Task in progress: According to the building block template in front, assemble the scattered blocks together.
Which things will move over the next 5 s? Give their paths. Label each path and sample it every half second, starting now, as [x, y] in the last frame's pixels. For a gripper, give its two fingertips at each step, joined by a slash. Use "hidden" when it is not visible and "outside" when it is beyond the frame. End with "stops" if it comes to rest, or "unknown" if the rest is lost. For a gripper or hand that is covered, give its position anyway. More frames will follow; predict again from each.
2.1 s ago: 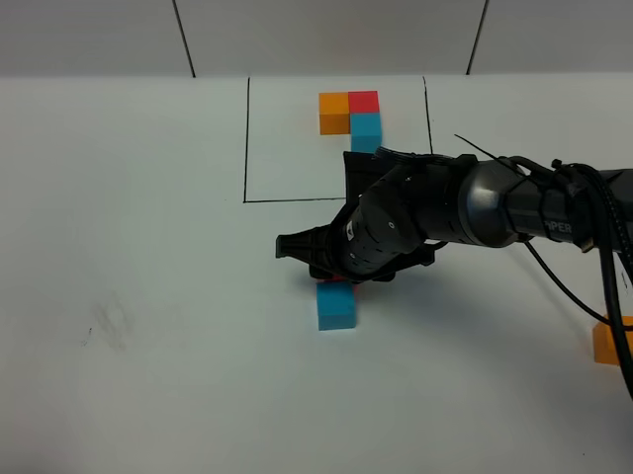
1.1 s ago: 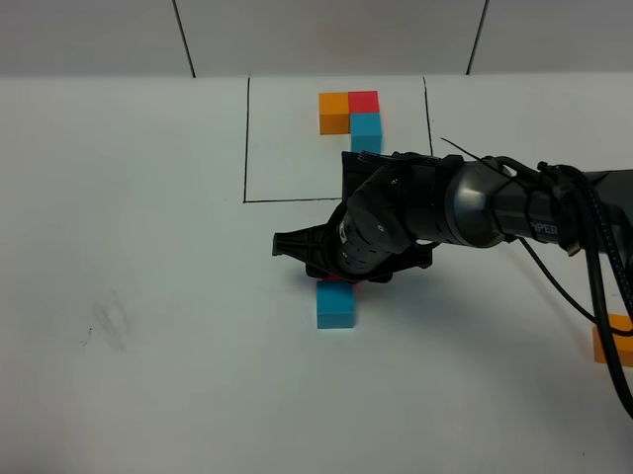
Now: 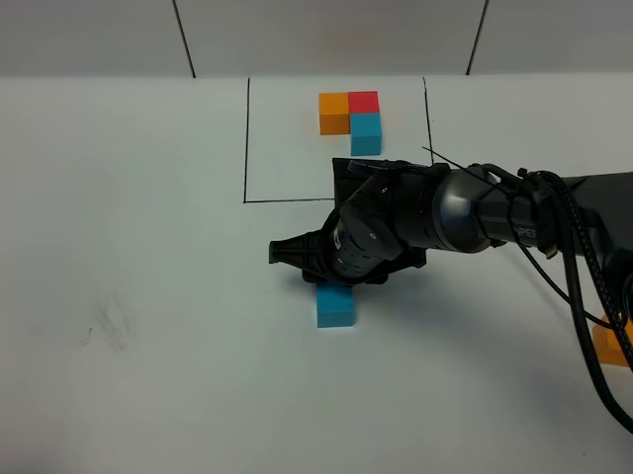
orange block: [616, 341] [616, 341] [616, 341] [616, 341] [616, 341] [616, 341] [616, 341] [616, 341] [616, 341] [610, 339] [597, 335]
black robot gripper: [312, 276]/[358, 276] [312, 280]/[357, 275] [307, 287]/[365, 272] [296, 295]/[397, 260] [333, 263]/[430, 221] [398, 237]/[501, 196] [468, 238]/[577, 209] [541, 285]/[623, 276] [570, 330]/[631, 331] [575, 348]/[631, 348] [576, 348]/[624, 344]

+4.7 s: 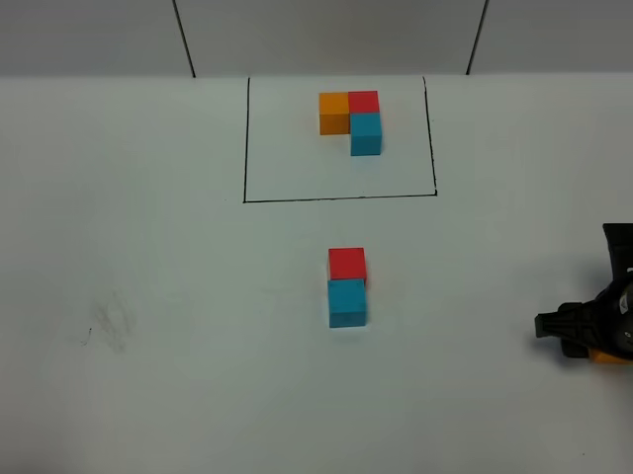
orange block: [607, 339] [592, 333] [574, 324] [560, 315] [537, 277] [459, 224] [345, 237] [274, 271] [274, 276] [282, 276] [284, 281]
black robot gripper: [576, 352]/[631, 350] [575, 345]/[619, 341] [560, 338]/[596, 321] [549, 331]/[576, 302] [529, 298]/[551, 263] [456, 251]/[471, 209] [345, 263]/[349, 222] [277, 294]/[272, 256] [278, 298]/[271, 261] [285, 297]/[280, 260] [286, 303]/[282, 265]

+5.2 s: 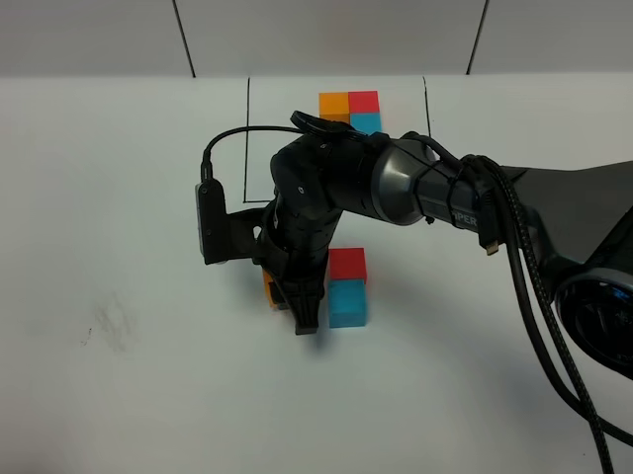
blue block: [347, 303] [347, 303] [347, 303] [356, 302] [360, 302] [366, 304] [369, 304] [372, 303] [373, 300] [374, 296] [375, 293]
red block: [347, 270] [347, 270] [347, 270] [357, 270] [361, 270] [363, 271] [364, 270] [364, 269] [364, 267] [364, 264] [363, 262]
orange block: [285, 282] [294, 276] [306, 269] [315, 271] [319, 272] [323, 280] [325, 281] [326, 281] [327, 280] stops
black robot gripper: [287, 304]/[283, 267] [295, 296]/[292, 259] [308, 288]/[305, 252] [316, 294]/[314, 257] [319, 294]/[318, 257] [325, 303]/[321, 264] [328, 304]/[321, 266] [330, 305]/[321, 266] [331, 303]/[321, 265] [333, 301]/[321, 263] [336, 300]/[319, 255]

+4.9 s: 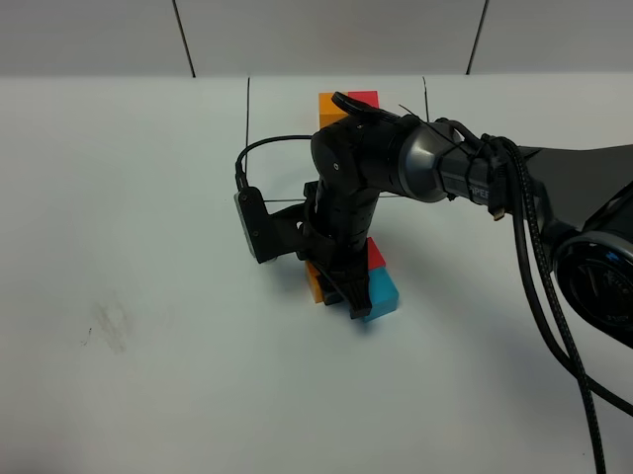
black robot gripper: [334, 299]/[321, 261] [339, 304]/[312, 235] [343, 297]/[313, 214] [366, 258]/[346, 203] [401, 230]/[396, 197] [528, 239]/[539, 208] outside outside outside outside outside

